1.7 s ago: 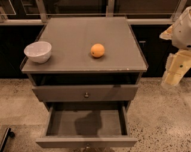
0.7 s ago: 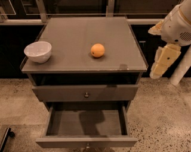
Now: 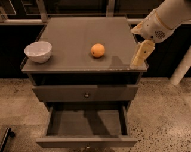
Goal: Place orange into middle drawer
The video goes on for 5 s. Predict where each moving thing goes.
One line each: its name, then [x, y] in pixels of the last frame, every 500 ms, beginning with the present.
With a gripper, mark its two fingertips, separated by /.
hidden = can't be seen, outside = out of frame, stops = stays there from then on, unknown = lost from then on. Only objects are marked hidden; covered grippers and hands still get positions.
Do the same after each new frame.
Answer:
orange: [98, 50] [98, 50] [98, 50] [98, 50] [98, 50] [98, 50] [97, 50] [96, 47] [96, 46] [96, 45] [99, 43]
robot gripper with yellow fingers: [133, 67]/[131, 31] [131, 67]/[130, 31] [124, 62]/[123, 28] [113, 55]/[113, 25] [105, 53]/[106, 25] [101, 56]/[102, 32] [98, 57]/[100, 37] [96, 55]/[98, 40] [95, 53]/[98, 41] [95, 53]/[98, 41] [98, 51]/[101, 38]

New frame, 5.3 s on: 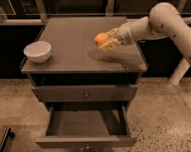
orange: [102, 40] [103, 32] [103, 36] [106, 44] [106, 58] [109, 76] [113, 90] [112, 92] [112, 98] [112, 106] [112, 113]
robot gripper with yellow fingers: [100, 49]/[104, 35] [99, 43]/[106, 25] [99, 47]/[107, 28] [100, 55]/[110, 37] [100, 68]/[111, 51] [103, 85]/[114, 71] [106, 97]/[117, 85] [106, 99]/[116, 88] [106, 104]/[116, 94] [106, 111]/[116, 103] [106, 118]/[115, 111]

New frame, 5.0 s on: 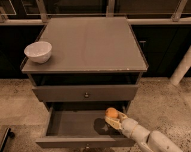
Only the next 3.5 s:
orange: [112, 113] [110, 115] [109, 117] [108, 119] [108, 120] stops
robot gripper with yellow fingers: [106, 118]/[115, 111] [105, 120]/[114, 114] [104, 121]/[113, 116] [103, 123]/[113, 118] [103, 124]/[113, 119] stops

